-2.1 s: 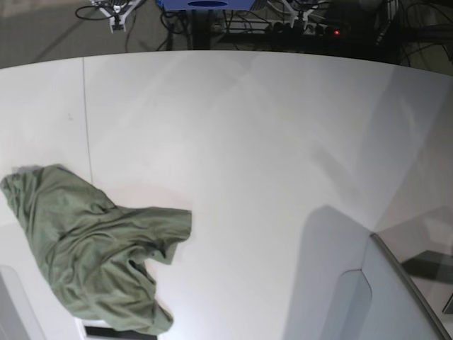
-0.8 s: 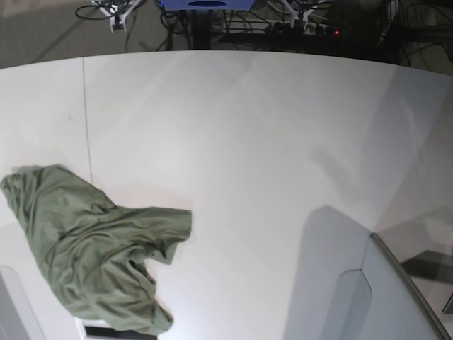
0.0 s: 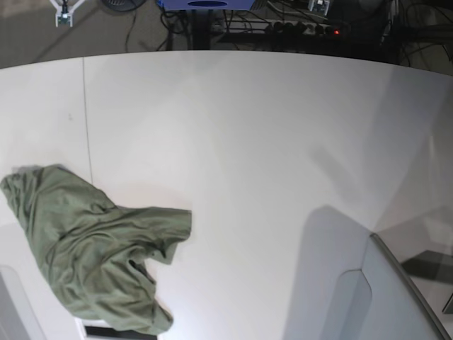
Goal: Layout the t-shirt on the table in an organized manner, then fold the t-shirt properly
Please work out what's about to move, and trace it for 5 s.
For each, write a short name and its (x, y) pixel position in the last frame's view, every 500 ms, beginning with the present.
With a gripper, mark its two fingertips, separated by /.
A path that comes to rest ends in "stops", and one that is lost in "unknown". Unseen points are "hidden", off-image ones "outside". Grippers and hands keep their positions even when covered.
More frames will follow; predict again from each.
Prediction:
green t-shirt: (93, 251) (93, 251) (93, 251) (93, 251) (93, 251) (93, 251) (93, 251) (93, 251) (93, 251) (96, 232) (101, 204)
robot's left gripper: (311, 1)/(311, 1) (342, 84)/(342, 84) (295, 193)/(295, 193) (235, 173)/(235, 172) (217, 204)/(184, 194) (215, 271)/(183, 257) (197, 245)/(168, 227) (219, 215)/(219, 215) (267, 206)/(267, 205) (267, 207)/(267, 207) (191, 203)/(191, 203)
robot's right gripper: outside (59, 60)/(59, 60) (11, 171)/(10, 170) (23, 160)/(18, 158) (19, 143)/outside (18, 144)/outside (17, 147)/outside (56, 206)/(56, 206) (88, 219)/(88, 219) (96, 182)/(96, 182) (96, 135)/(96, 136)

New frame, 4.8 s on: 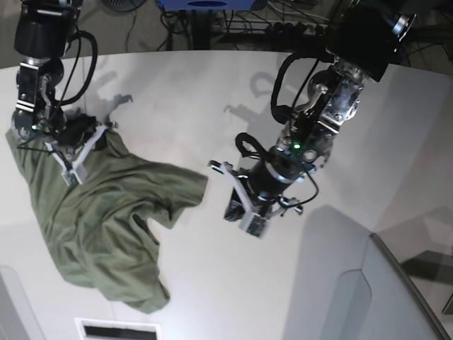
green t-shirt: (101, 208) (101, 197) (101, 195) (101, 195) (101, 195) (101, 195) (101, 195) (101, 195) (101, 195) (102, 195) (126, 194)
robot's left gripper: (229, 216)/(229, 216) (195, 218)/(174, 204) (183, 227)/(155, 208) (177, 209)/(155, 192) (176, 217)/(176, 217) (168, 242)/(143, 224) (171, 206)/(148, 187) (141, 216)/(119, 193) (166, 196)/(145, 175) (165, 202)/(163, 201) (220, 194)/(218, 194)
robot's right gripper: (107, 145)/(107, 145) (91, 161)/(91, 161) (103, 165)/(86, 169) (96, 169)/(69, 172) stops

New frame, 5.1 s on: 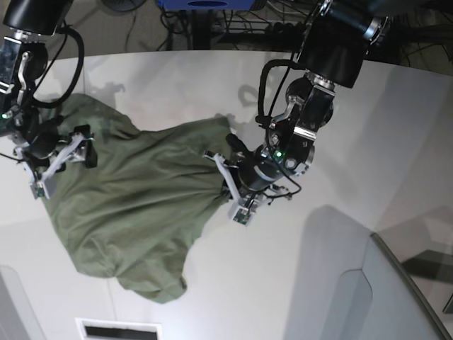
green t-shirt: (130, 193) (155, 181) (170, 173) (167, 174) (172, 176) (186, 177) (193, 169) (194, 168) (200, 164) (191, 170) (189, 172)
robot's left gripper: (227, 193)/(225, 192) (269, 161)/(267, 161) (290, 213)/(246, 196) (217, 205)/(217, 205) (239, 177)/(239, 177) (194, 117)/(193, 117) (225, 210)/(225, 210) (218, 209)/(218, 208) (253, 162)/(253, 162) (206, 208)/(206, 208) (229, 230)/(229, 230)
robot's right gripper: (101, 168)/(74, 172) (131, 159)/(104, 169) (130, 156)/(103, 166) (103, 145)/(101, 146) (102, 157)/(102, 157) (143, 209)/(143, 209) (129, 151)/(129, 151) (148, 89)/(148, 89) (98, 152)/(97, 152) (101, 216)/(100, 216) (143, 143)/(143, 143)

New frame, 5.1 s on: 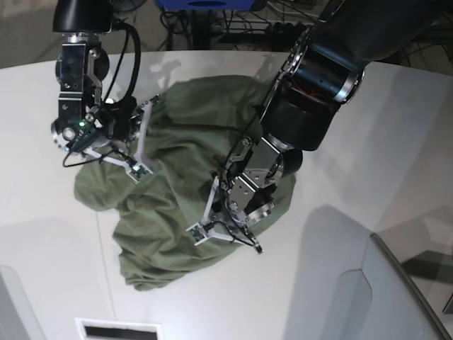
green t-shirt: (188, 172) (195, 166) (166, 162) (164, 164) (164, 164) (164, 164) (162, 172) (159, 182) (156, 191) stops
robot's left gripper: (227, 224)/(227, 224) (252, 180)/(252, 179) (207, 164)/(207, 164) (260, 238)/(260, 238) (313, 155)/(313, 155) (310, 109)/(310, 108) (312, 96)/(312, 96) (297, 107)/(297, 107) (281, 106)/(281, 106) (238, 115)/(232, 110) (208, 98)/(202, 92)
robot's right gripper: (150, 134)/(150, 134) (113, 143)/(113, 143) (84, 190)/(84, 190) (59, 205)/(58, 205) (112, 116)/(83, 121) (133, 85)/(102, 88) (162, 95)/(142, 98) (86, 113)/(84, 113) (66, 201)/(64, 201) (56, 192)/(55, 192) (68, 217)/(66, 217)

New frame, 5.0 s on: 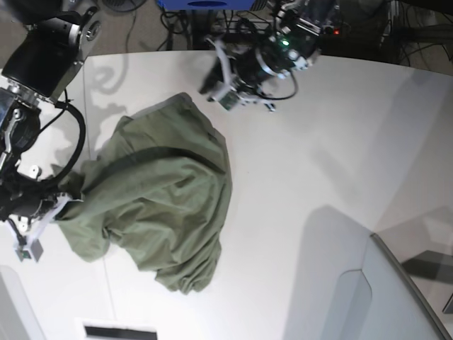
green t-shirt: (156, 193) (156, 196) (166, 209) (180, 236) (182, 259) (129, 258) (108, 257) stops
robot's left gripper: (208, 98)/(202, 92) (192, 99)/(178, 82) (273, 99)/(273, 99) (320, 106)/(319, 105) (317, 106)/(317, 106) (311, 114)/(310, 114) (201, 177)/(179, 152) (135, 198)/(120, 176) (194, 167)/(179, 146) (306, 164)/(283, 150) (309, 162)/(286, 148)
robot's right gripper: (68, 217)/(66, 217) (60, 249)/(58, 249) (163, 298)/(161, 298) outside outside outside outside outside outside (27, 251)/(5, 239) (105, 237)/(105, 237)

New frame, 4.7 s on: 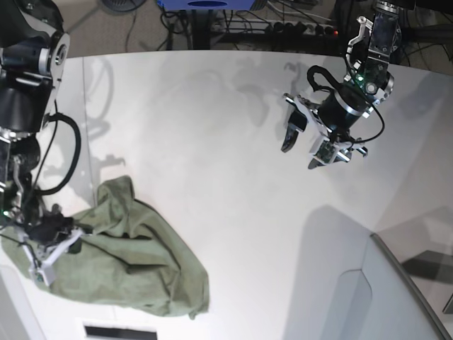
green t-shirt: (108, 256) (107, 254) (107, 254) (109, 253) (114, 250) (140, 224) (144, 223) (147, 222) stops
robot's left gripper: (310, 166)/(287, 152) (309, 162)/(286, 148) (310, 165)/(287, 150) (355, 167)/(331, 156) (351, 170)/(327, 158) (352, 162)/(329, 150) (304, 150)/(281, 134) (265, 121)/(244, 105) (274, 151)/(250, 132) (262, 152)/(262, 152) (276, 165)/(251, 146)
robot's right gripper: (81, 253)/(81, 253) (122, 224)/(122, 224) (193, 187)/(193, 187) (184, 240)/(183, 240) (140, 201)/(140, 201) (231, 174)/(231, 174) (198, 232)/(198, 232) (134, 192)/(134, 192) (103, 177)/(103, 177) (101, 172)/(100, 172) (101, 173)/(100, 173)

